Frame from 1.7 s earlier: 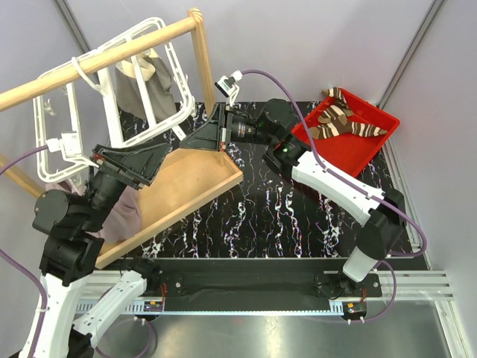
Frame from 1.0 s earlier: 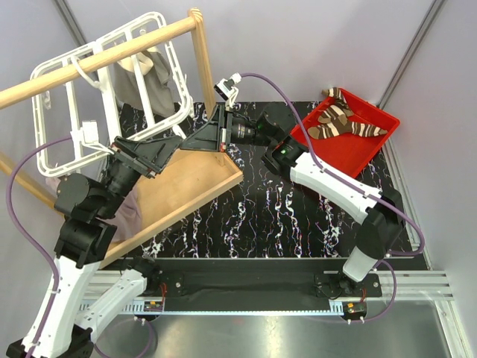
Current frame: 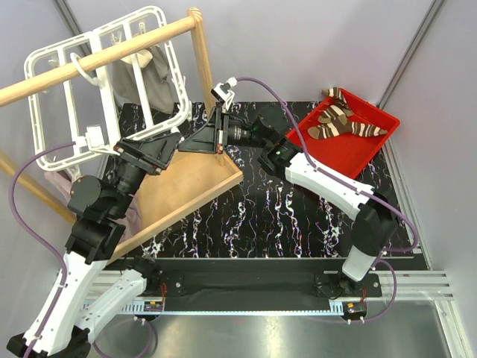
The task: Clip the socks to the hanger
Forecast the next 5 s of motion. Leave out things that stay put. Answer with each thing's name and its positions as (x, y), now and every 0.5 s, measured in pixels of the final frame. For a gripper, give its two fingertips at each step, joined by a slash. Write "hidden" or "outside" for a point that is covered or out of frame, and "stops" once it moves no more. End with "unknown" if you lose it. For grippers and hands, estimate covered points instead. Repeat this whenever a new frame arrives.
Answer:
white plastic clip hanger: (108, 89) (108, 87) (109, 90) (111, 94) (113, 93) (116, 92) stops
robot's left gripper: (173, 134)/(180, 131) (177, 130)/(183, 127) (176, 145)/(183, 144) (177, 155)/(182, 156) (174, 140)/(182, 141) (180, 137)/(185, 137) (169, 166)/(177, 171) (99, 181)/(115, 185) (123, 186)/(139, 188) (141, 189)/(154, 195) (152, 179)/(165, 187)
robot's right gripper: (178, 148)/(178, 148) (178, 149)/(177, 149) (177, 153)/(177, 153) (180, 159)/(180, 159) (180, 160)/(180, 159) (181, 161)/(180, 160) (183, 157)/(184, 156) (186, 175)/(189, 158) (165, 189)/(168, 163) (158, 177)/(163, 156) (160, 175)/(165, 158)

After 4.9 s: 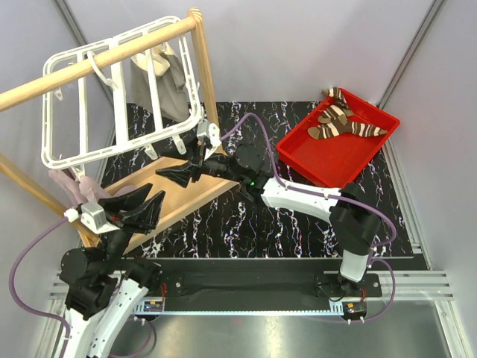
robot's left gripper: (152, 183)/(163, 189) (152, 178)/(166, 187) (171, 169)/(187, 185) (177, 159)/(193, 175) (150, 170)/(167, 183) (146, 170)/(163, 181) (148, 171)/(164, 181) (149, 171)/(164, 181) (155, 170)/(170, 180) (162, 164)/(173, 177) (176, 156)/(186, 173)
robot's right gripper: (157, 172)/(161, 154) (170, 173)/(175, 155) (185, 171)/(190, 152) (195, 171)/(200, 152) (183, 156)/(189, 140) (170, 164)/(187, 145) (170, 160)/(187, 142) (169, 153)/(181, 141) (175, 145)/(175, 145) (185, 142)/(185, 142) (190, 168)/(190, 168)

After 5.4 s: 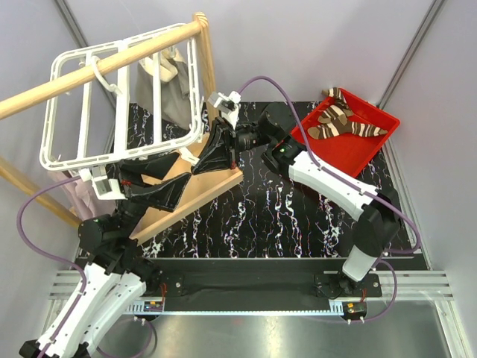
white plastic clip hanger: (122, 98) (122, 93) (122, 88) (123, 83) (121, 86) (120, 89) (122, 90) (123, 90) stops
robot's left gripper: (179, 153)/(189, 170) (179, 143)/(189, 157) (179, 137)/(185, 145) (183, 138)/(188, 140) (195, 145)/(202, 145) (179, 170)/(188, 179) (124, 177)/(140, 186) (100, 182)/(117, 187) (92, 190)/(108, 195) (100, 190)/(114, 194) (128, 181)/(139, 187)
robot's right gripper: (192, 172)/(192, 172) (191, 167)/(191, 167) (190, 164)/(190, 164) (189, 165)/(189, 165) (192, 169)/(191, 167) (201, 174)/(204, 156) (161, 172)/(176, 148) (150, 165)/(170, 143) (142, 160)/(160, 143) (149, 149)/(156, 144) (153, 155)/(159, 148)

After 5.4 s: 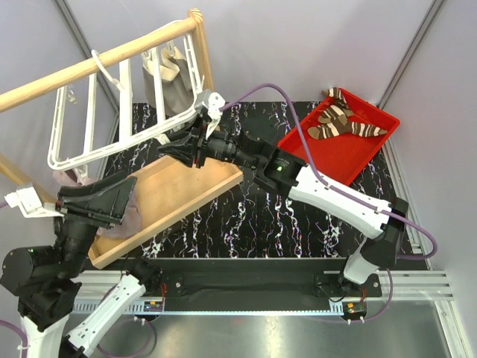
white plastic clip hanger: (126, 95) (123, 99) (116, 104) (115, 103) (114, 101) (117, 97) (119, 95) stops
robot's left gripper: (128, 169)/(135, 173) (157, 159)/(160, 152) (163, 157)/(168, 151) (165, 152)/(171, 149) (169, 153)/(170, 152) (166, 153)/(166, 153) (166, 159)/(167, 159) stops
robot's right gripper: (158, 149)/(161, 141) (163, 164)/(165, 157) (162, 168)/(164, 162) (162, 168)/(164, 163) (167, 184)/(172, 167) (185, 173)/(192, 154) (172, 152)/(176, 145) (167, 156)/(170, 146) (174, 152)/(180, 143) (182, 162)/(185, 153) (181, 161)/(187, 144)

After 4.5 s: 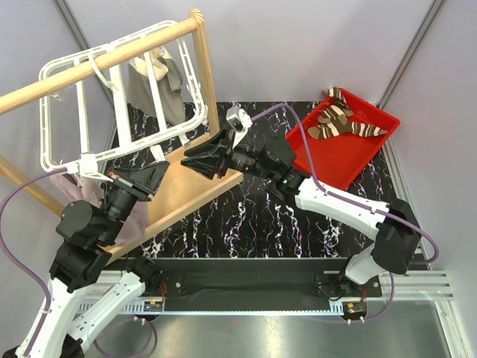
robot's left gripper: (168, 161)/(168, 161) (168, 161)/(168, 161) (169, 161)/(169, 161) (169, 162)/(169, 162) (167, 179)/(176, 181) (166, 165)/(168, 169) (176, 148)/(178, 150) (180, 146)/(181, 145) (183, 153)/(184, 146) (184, 146)/(183, 140) (186, 143)/(186, 139)
robot's right gripper: (182, 162)/(185, 153) (181, 161)/(187, 144) (179, 153)/(181, 148) (179, 151)/(179, 151) (179, 158)/(179, 158) (186, 155)/(186, 155) (185, 160)/(185, 160) stops

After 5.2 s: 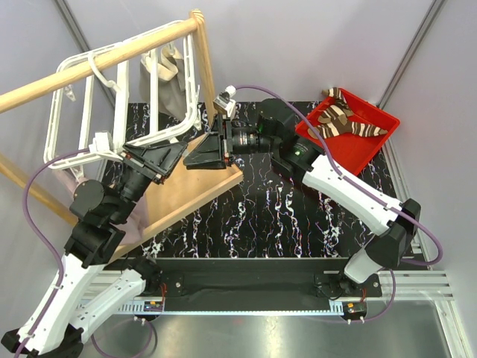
robot's left gripper: (186, 145)/(187, 141) (186, 146)/(187, 143) (177, 167)/(181, 169) (140, 200)/(148, 208) (106, 180)/(120, 180) (97, 175)/(109, 175) (121, 169)/(133, 170) (137, 166)/(150, 167) (130, 172)/(143, 174) stops
robot's right gripper: (184, 162)/(186, 166) (189, 160)/(195, 164) (207, 162)/(219, 155) (186, 204)/(197, 180) (170, 175)/(184, 155) (148, 179)/(166, 159) (160, 168)/(178, 151) (157, 177)/(174, 158) (150, 171)/(167, 155) (156, 157)/(171, 144) (152, 160)/(166, 148)

